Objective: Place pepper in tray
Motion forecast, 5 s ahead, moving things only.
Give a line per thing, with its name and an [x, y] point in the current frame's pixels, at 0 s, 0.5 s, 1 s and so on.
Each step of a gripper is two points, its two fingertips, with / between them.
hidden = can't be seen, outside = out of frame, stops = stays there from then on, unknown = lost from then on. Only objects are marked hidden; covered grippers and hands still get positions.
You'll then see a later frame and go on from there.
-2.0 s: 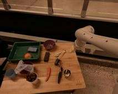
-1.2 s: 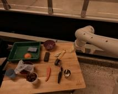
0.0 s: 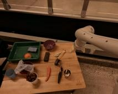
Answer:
robot's right gripper: [71, 52]/[84, 51] [70, 52]/[82, 51] [57, 53]/[68, 50] [52, 55]/[63, 50] [50, 59]/[60, 53] [46, 67]/[56, 60] [46, 67]/[56, 61] [44, 70]/[54, 64] [43, 72]/[54, 66] [44, 73]/[54, 68] [47, 72]/[51, 70]

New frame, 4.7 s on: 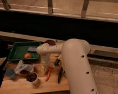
red chili pepper: [48, 74] [48, 75] [49, 73] [51, 65] [51, 55] [50, 47] [48, 44] [43, 44] [36, 45] [32, 45] [30, 45]
robot's right gripper: [45, 73]/[53, 69] [48, 71]/[49, 70] [49, 69]/[50, 69] [51, 62]/[51, 62] [53, 50]/[53, 49] [52, 41]/[53, 41] [52, 38]/[52, 38] [45, 37]/[46, 37] [37, 41]/[37, 40] [32, 40]/[32, 39] [32, 39]/[32, 39]

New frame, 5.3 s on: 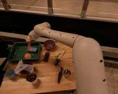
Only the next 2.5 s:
red chili pepper: [29, 45] [21, 45] [18, 46] [18, 47] [21, 48] [26, 49]
robot's right gripper: [30, 39]/[31, 39] [22, 38]/[23, 38] [16, 42]/[20, 40] stops

